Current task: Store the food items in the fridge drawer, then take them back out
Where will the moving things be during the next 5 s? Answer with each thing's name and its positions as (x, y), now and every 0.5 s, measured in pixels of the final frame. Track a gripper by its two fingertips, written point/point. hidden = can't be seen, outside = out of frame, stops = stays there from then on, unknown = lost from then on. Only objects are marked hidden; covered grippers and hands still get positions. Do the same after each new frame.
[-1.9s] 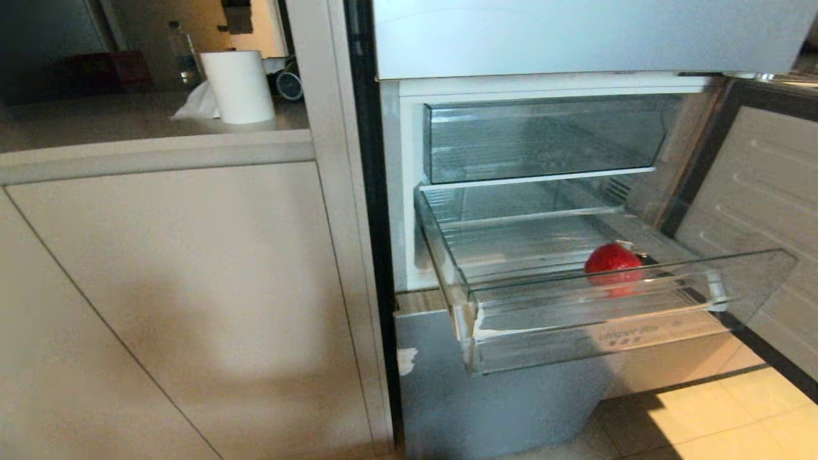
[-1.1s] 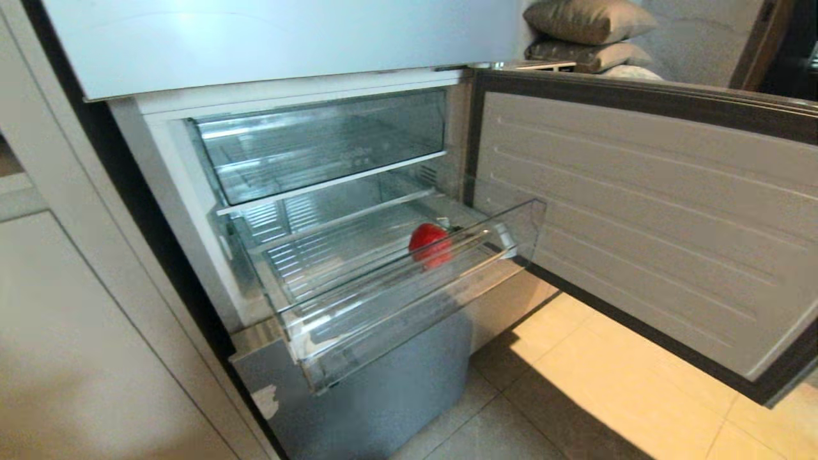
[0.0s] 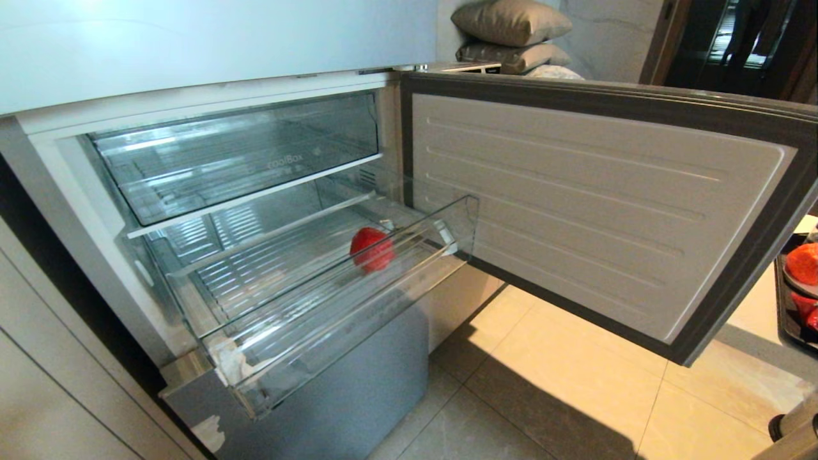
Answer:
robot's right gripper: outside outside outside outside (817, 229)/outside (805, 225)/outside (787, 233)/outside (787, 239)/outside (796, 236)/outside outside outside

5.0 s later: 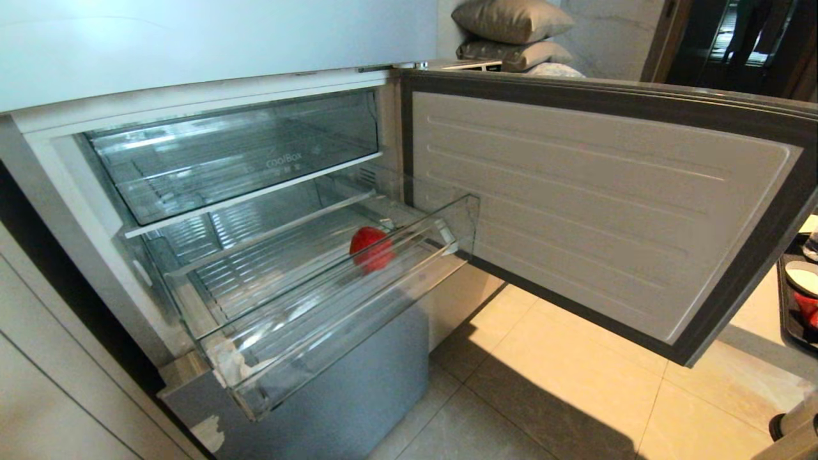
orange fruit: hidden hidden hidden hidden hidden hidden hidden hidden hidden (735, 248) (642, 229)
red pomegranate: (372, 249) (372, 249) (372, 249) (372, 249) (404, 249) (512, 255) (608, 269) (642, 277) stops
clear plastic crisper drawer: (309, 277) (309, 277) (309, 277) (309, 277) (348, 272) (465, 267) (569, 272) (606, 277) stops
gray fridge door: (603, 199) (603, 199) (603, 199) (603, 199) (632, 203) (703, 212) (754, 221) (767, 225) stops
robot's right gripper: outside outside outside outside outside outside outside outside outside (729, 241)/(756, 237) (597, 201)/(624, 202)

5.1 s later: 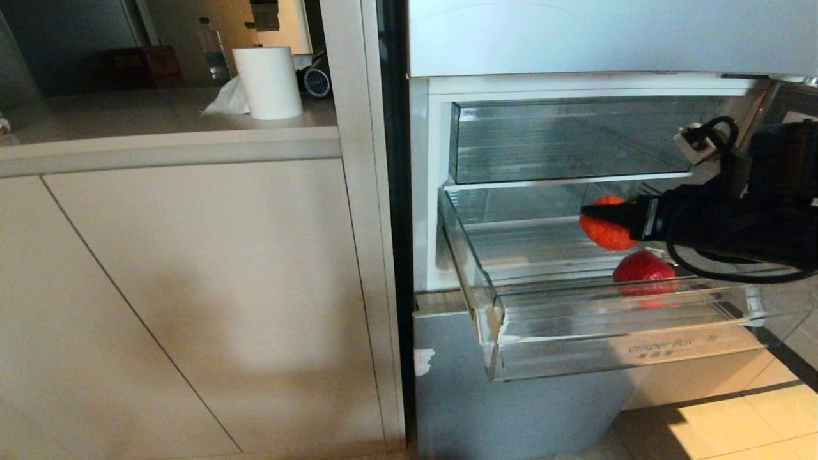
orange fruit: (611, 222) (579, 251) (565, 269) (559, 281) (553, 293) (536, 268) (518, 243) (504, 223) (498, 216) stops
red pomegranate: (642, 277) (642, 277) (642, 277) (642, 277) (642, 277) (618, 254) (594, 230) (569, 210) (553, 201) (563, 203) (567, 204)
clear plastic crisper drawer: (606, 277) (606, 277) (606, 277) (606, 277) (606, 277) (590, 258) (573, 239) (560, 224) (556, 218) stops
robot's right gripper: (581, 206)/(607, 207) (550, 227)/(576, 227) (544, 224)/(580, 225) (608, 206)/(630, 206) (704, 321)/(705, 321) (673, 360)/(675, 360) (587, 271)/(588, 271) (572, 240)/(573, 240) (681, 288)/(682, 288) outside outside

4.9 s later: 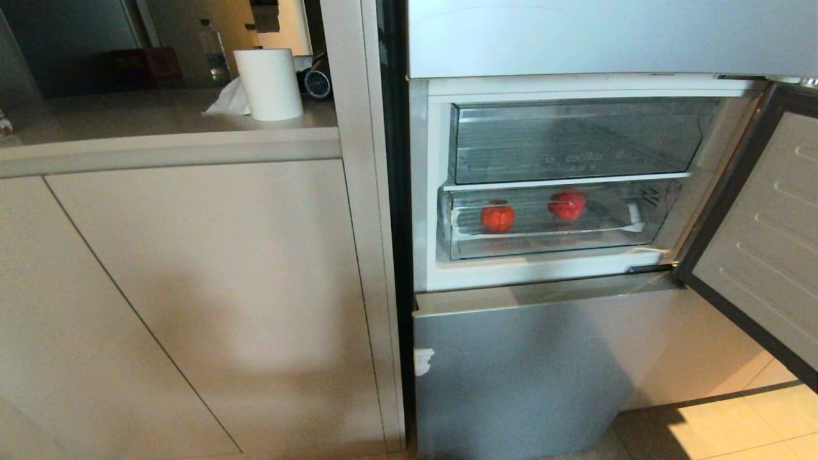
orange fruit: (498, 216) (498, 216) (480, 216) (434, 217) (387, 217) (302, 229) (293, 223) (306, 205) stops
red pomegranate: (567, 204) (567, 204) (548, 203) (499, 199) (450, 195) (366, 200) (355, 195) (362, 181) stops
clear plastic crisper drawer: (556, 218) (556, 218) (535, 217) (483, 215) (431, 212) (336, 220) (325, 213) (338, 197) stops
gray fridge door: (767, 225) (767, 225) (756, 224) (730, 220) (703, 217) (656, 211) (645, 204) (628, 185) stops

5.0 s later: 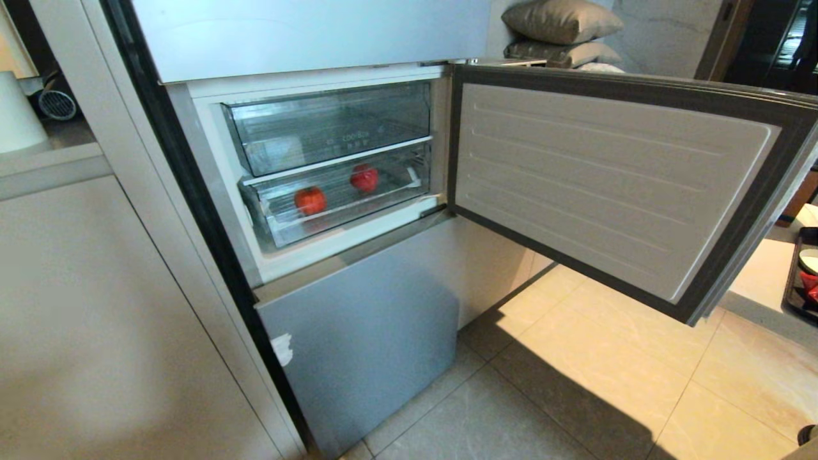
gray fridge door: (625, 181) (625, 181) (625, 181) (625, 181) (625, 181) (625, 181) (625, 181) (624, 184) (618, 191) (610, 199) (593, 206)
robot's right gripper: outside outside outside outside outside outside outside (780, 152)/(779, 153) outside outside (725, 175)/(726, 176)

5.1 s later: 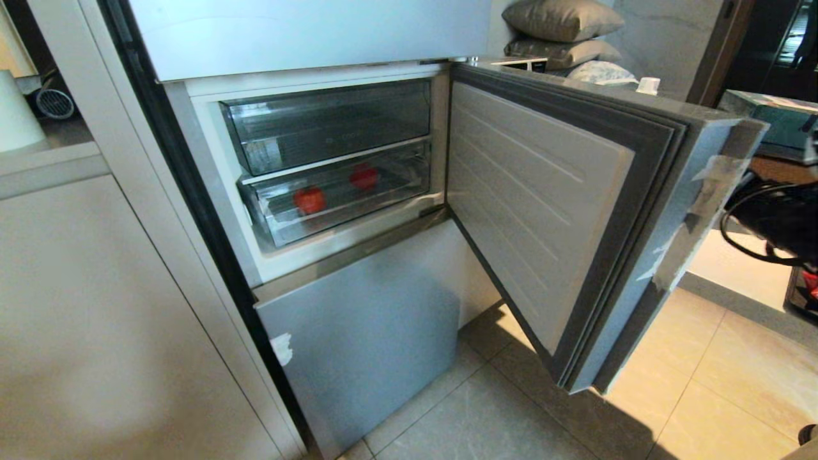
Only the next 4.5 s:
gray fridge door: (591, 207) (525, 214) (374, 198) (351, 191) (355, 193) (360, 194) (359, 194) (355, 193) stops
robot's left gripper: outside outside outside outside outside outside outside (89, 330)/(90, 332) (279, 255)/(281, 255) (293, 196)/(296, 196)
robot's right gripper: (696, 180)/(697, 181) (537, 183)/(538, 183) (401, 137)/(402, 138) (355, 160)/(356, 160) (356, 139)/(357, 140) (371, 140)/(372, 141) (366, 146)/(367, 147) (358, 152)/(359, 152) stops

